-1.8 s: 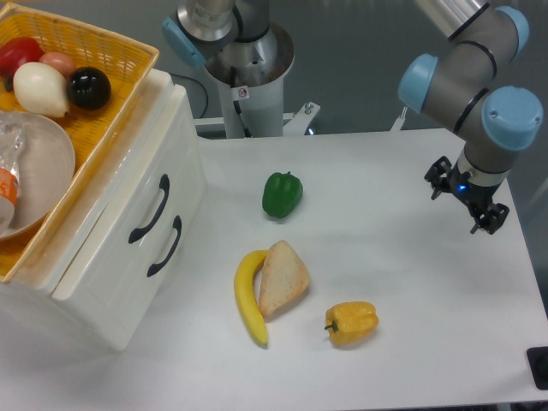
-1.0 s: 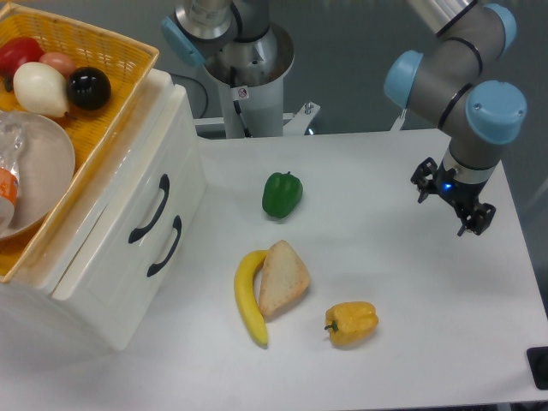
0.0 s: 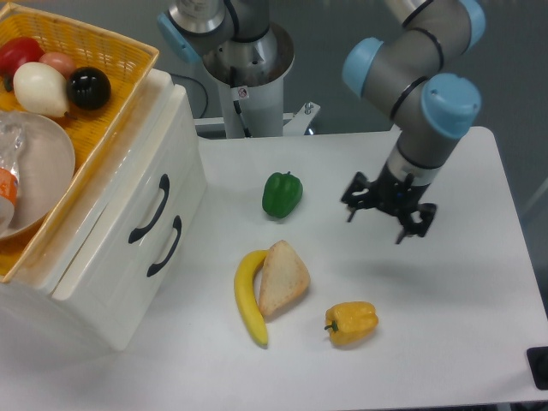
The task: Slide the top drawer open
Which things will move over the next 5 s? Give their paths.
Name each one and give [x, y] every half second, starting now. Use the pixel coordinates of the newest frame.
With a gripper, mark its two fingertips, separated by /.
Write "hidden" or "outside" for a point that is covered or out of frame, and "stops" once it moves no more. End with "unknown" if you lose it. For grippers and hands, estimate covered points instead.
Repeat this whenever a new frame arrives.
gripper: [398, 238]/[353, 219] [321, 247]/[277, 225] [274, 227]/[230, 200] [243, 226]/[201, 198] [225, 236]/[182, 207] [210, 235]/[168, 205] [200, 231]/[159, 201] [200, 232]/[158, 202] [197, 233]/[157, 203] stops

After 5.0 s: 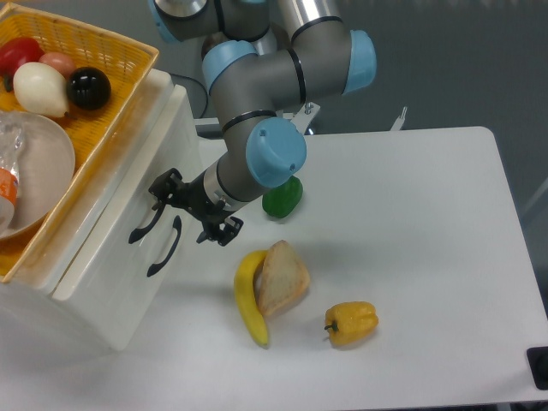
white top drawer with black handle: [110, 202] [114, 204] [119, 205] [123, 207] [125, 207] [128, 208] [131, 209] [134, 210] [137, 210] [140, 211] [145, 213]
gripper: [198, 237]/[157, 206] [204, 239]/[163, 209] [210, 239]/[170, 209] [216, 239]/[175, 209] [218, 243]/[176, 212] [225, 242]/[182, 212] [225, 242]/[183, 212] [231, 243]/[189, 212] [235, 245]/[193, 214] [238, 246]/[196, 215] [244, 246]/[202, 216]

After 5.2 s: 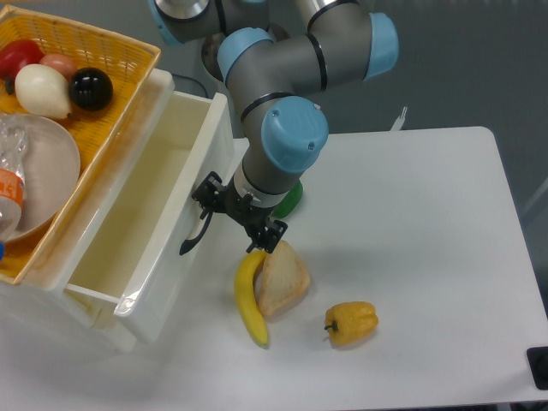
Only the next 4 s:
white top drawer with black handle: [147, 213] [152, 215] [156, 218] stops
gripper: [249, 246]/[206, 216] [256, 249]/[213, 218] [261, 253]/[218, 222] [267, 253]/[224, 223] [273, 254]/[229, 224] [283, 255]/[239, 225] [314, 273]/[268, 243] [363, 271]/[326, 235] [393, 274]/[364, 233]

